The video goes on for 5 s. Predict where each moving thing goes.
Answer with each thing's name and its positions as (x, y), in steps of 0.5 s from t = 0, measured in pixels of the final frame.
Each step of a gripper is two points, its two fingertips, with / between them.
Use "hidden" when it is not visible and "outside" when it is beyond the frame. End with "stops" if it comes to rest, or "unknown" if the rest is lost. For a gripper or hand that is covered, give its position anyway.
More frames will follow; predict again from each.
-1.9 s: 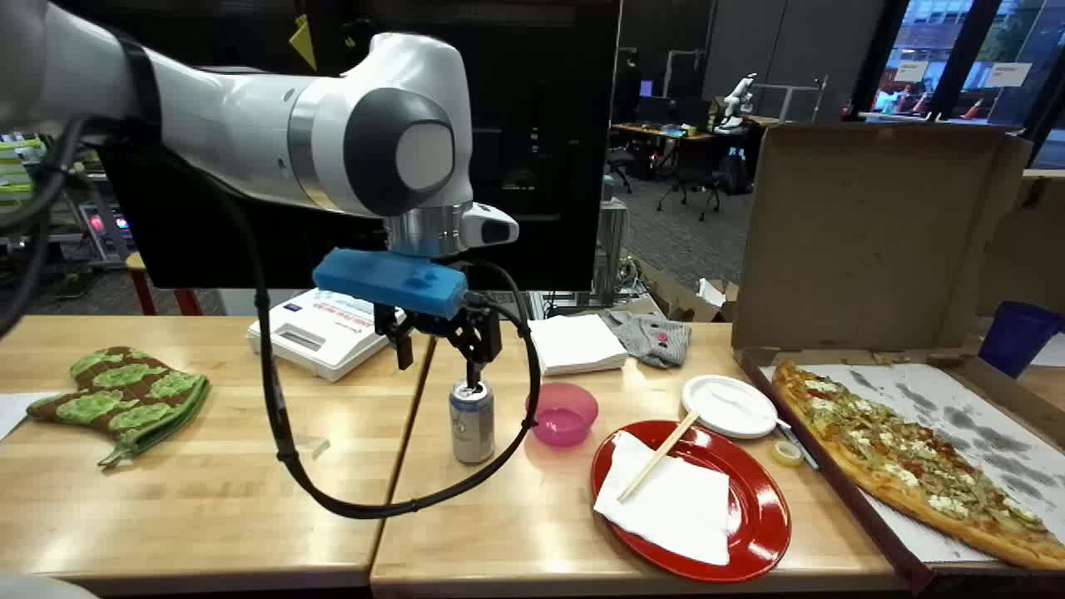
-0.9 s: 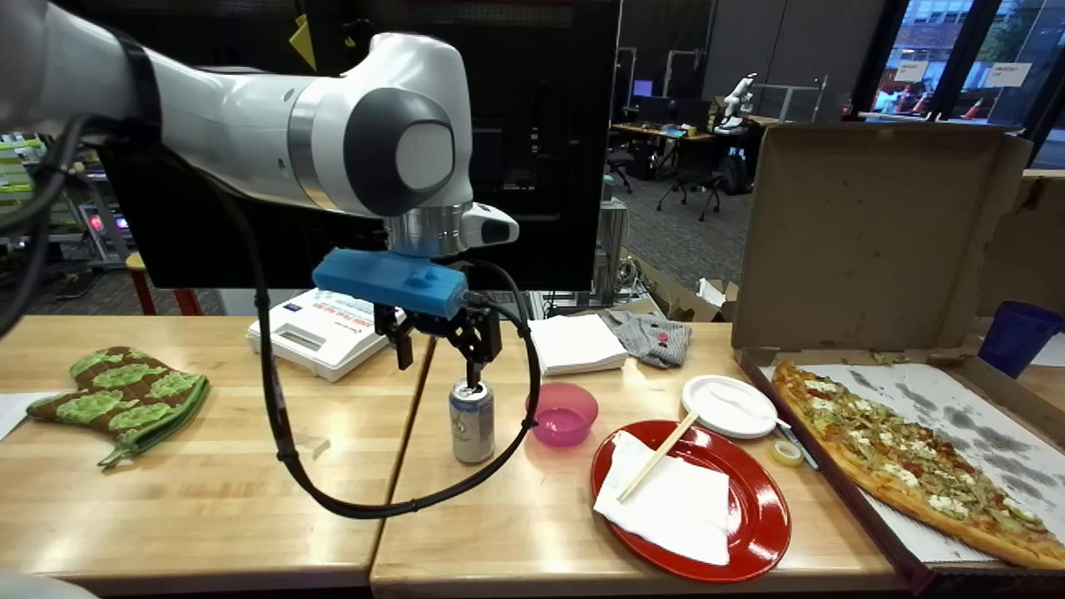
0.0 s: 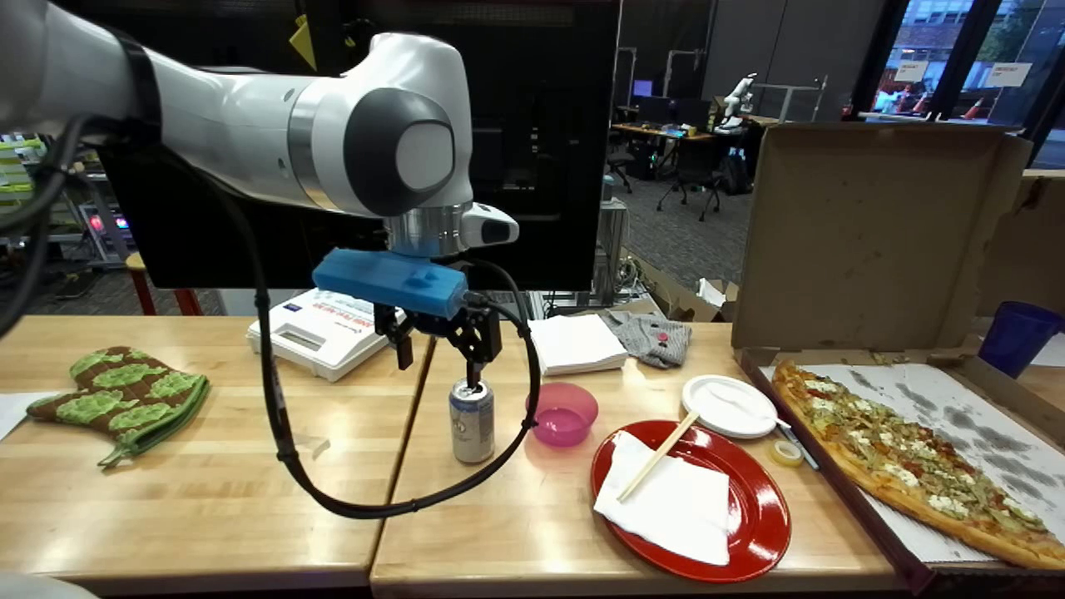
gripper: (472, 385)/(410, 369) (472, 386)/(410, 369) (472, 386)/(410, 369) (472, 386)/(410, 369) (475, 383)/(412, 368) (481, 375)/(419, 362) (494, 371)/(435, 360) (507, 381)/(452, 371) (512, 386)/(458, 376) (511, 401)/(457, 389) (505, 404)/(449, 391)

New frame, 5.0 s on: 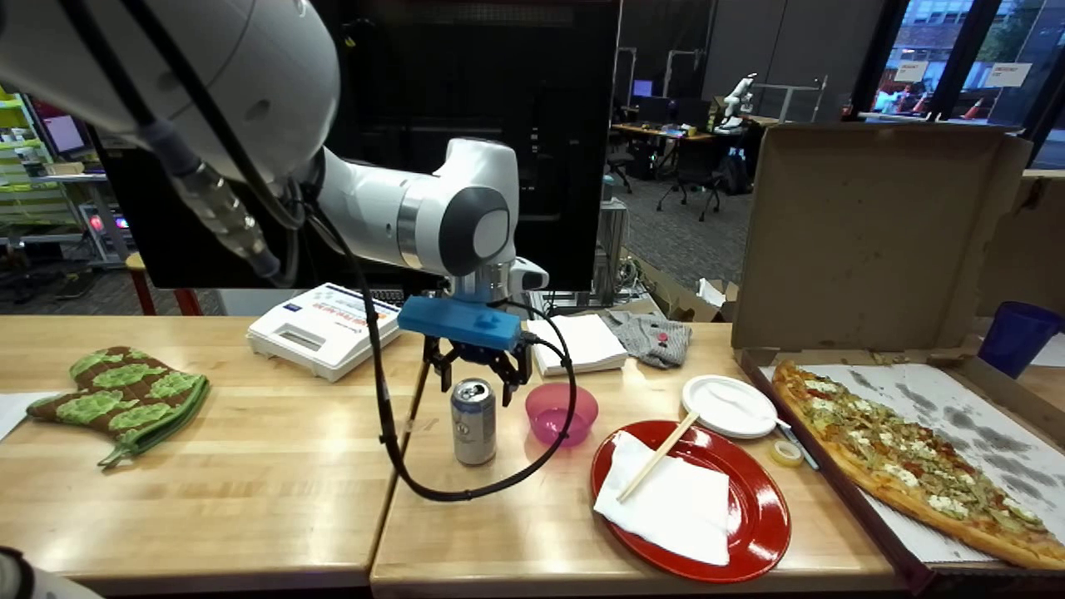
silver soda can: (473, 421) (473, 421) (473, 421) (473, 421) (473, 421) (474, 421) (476, 409) (481, 372) (504, 333) (546, 315) (581, 304)
gripper: (505, 404)/(449, 391) (502, 411)/(444, 398) (505, 404)/(448, 393) (504, 407)/(447, 397) (501, 410)/(446, 401) (494, 412)/(451, 406) (496, 402)/(453, 397) (500, 363)/(456, 357) (524, 325)/(480, 318) (568, 311)/(524, 299) (603, 301)/(561, 285)

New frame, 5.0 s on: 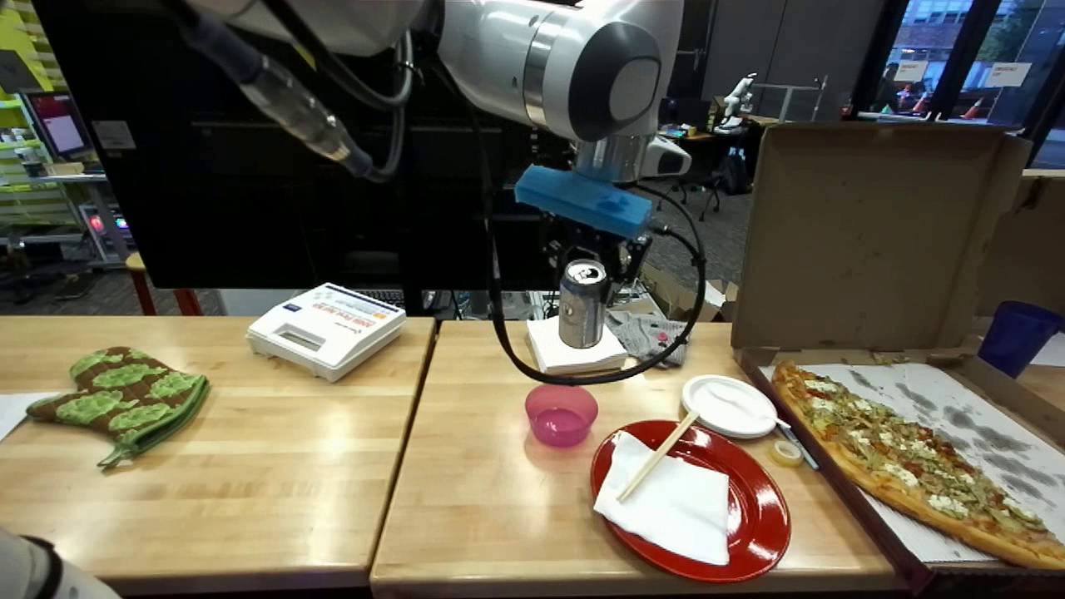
silver soda can: (581, 304) (599, 299) (618, 294) (626, 300) (634, 315) (634, 328) (631, 336) (628, 345) (625, 351) stops
gripper: (603, 301)/(561, 285) (625, 290)/(585, 271) (639, 290)/(601, 270) (645, 298)/(609, 278) (653, 312)/(617, 292) (652, 325)/(618, 305) (648, 335)/(615, 315) (644, 344)/(613, 325) (640, 349)/(610, 331) stops

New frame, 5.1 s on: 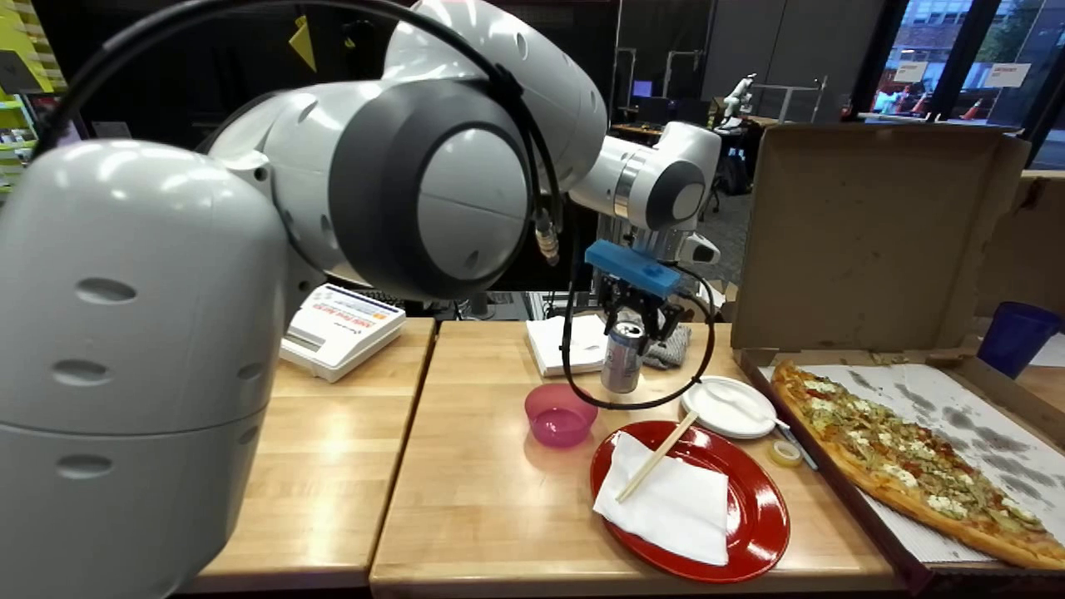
silver soda can: (624, 358) (624, 358) (629, 371) (634, 384) (637, 392) (634, 386) stops
gripper: (640, 353)/(609, 335) (640, 353)/(609, 336) (642, 353)/(609, 336) (644, 353)/(607, 333) (648, 351)/(606, 328) (659, 340)/(617, 318) (640, 348)/(607, 319) (614, 378)/(595, 339) (600, 395)/(576, 353) (579, 413)/(544, 375) (577, 433)/(538, 399)

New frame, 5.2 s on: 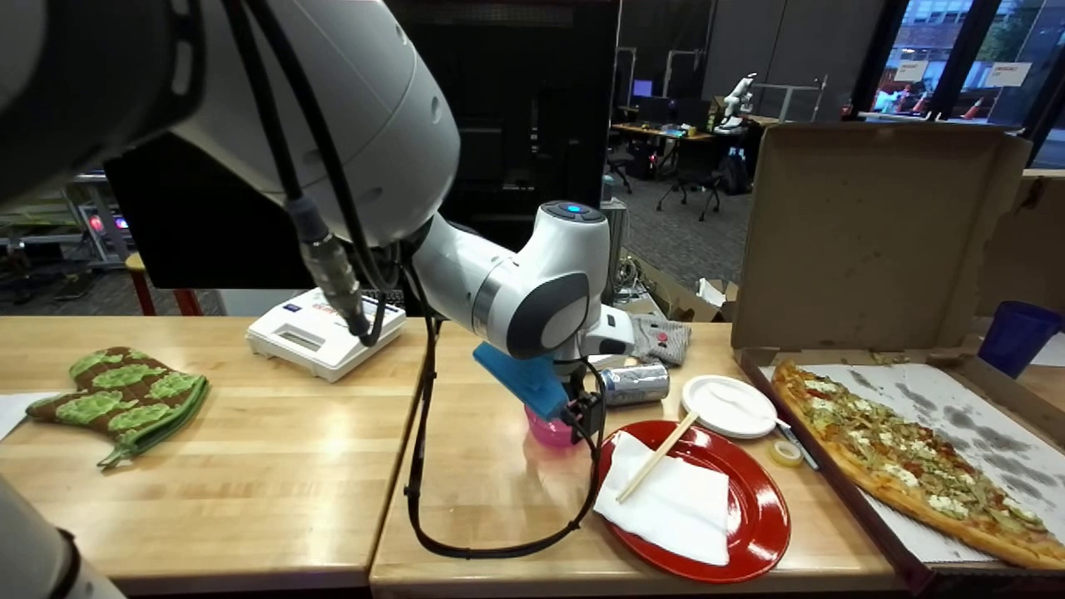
pink plastic bowl: (561, 414) (561, 414) (560, 414) (558, 414) (553, 411) (540, 406) (522, 400) (502, 393) (472, 377) (444, 361) (434, 349)
gripper: (575, 439)/(536, 405) (574, 443)/(535, 409) (570, 441)/(539, 413) (570, 444)/(538, 415) (564, 442)/(542, 422) (556, 426)/(555, 424) (556, 418)/(554, 417) (529, 399)/(527, 399) (501, 378)/(499, 378) (473, 357)/(472, 357) (463, 346)/(462, 346)

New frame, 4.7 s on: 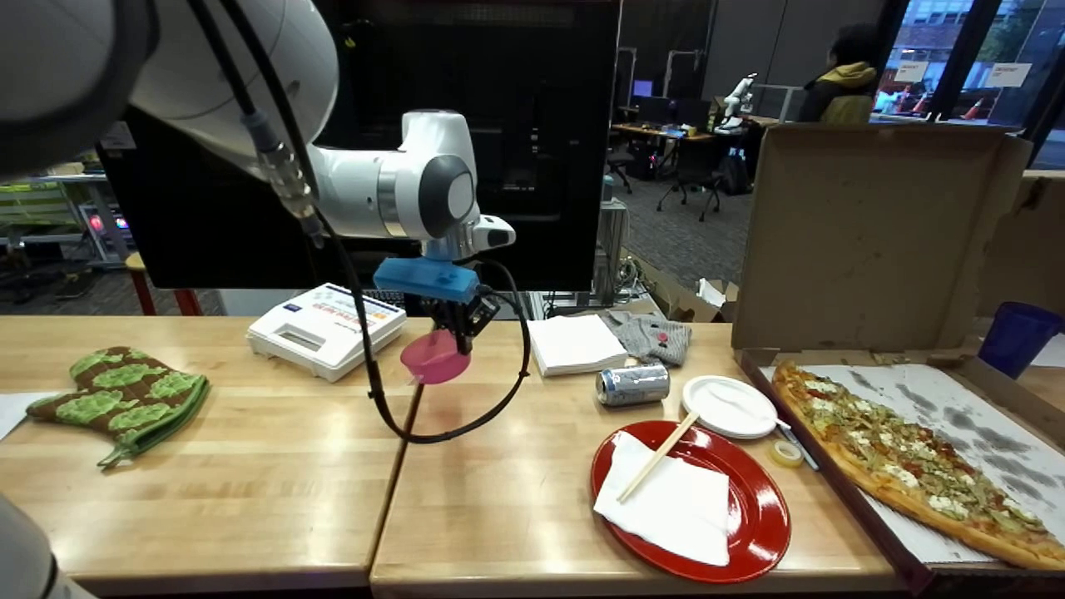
pink plastic bowl: (436, 356) (433, 344) (436, 316) (464, 293) (487, 283) (504, 288) (525, 289) (541, 291) (545, 296) (545, 300) (545, 312)
gripper: (466, 353)/(465, 352) (464, 340)/(463, 340) (465, 315)/(464, 315) (490, 287)/(489, 286) (514, 285)/(512, 284) (532, 288)/(530, 288) (559, 291)/(557, 290) (565, 300)/(564, 299) stops

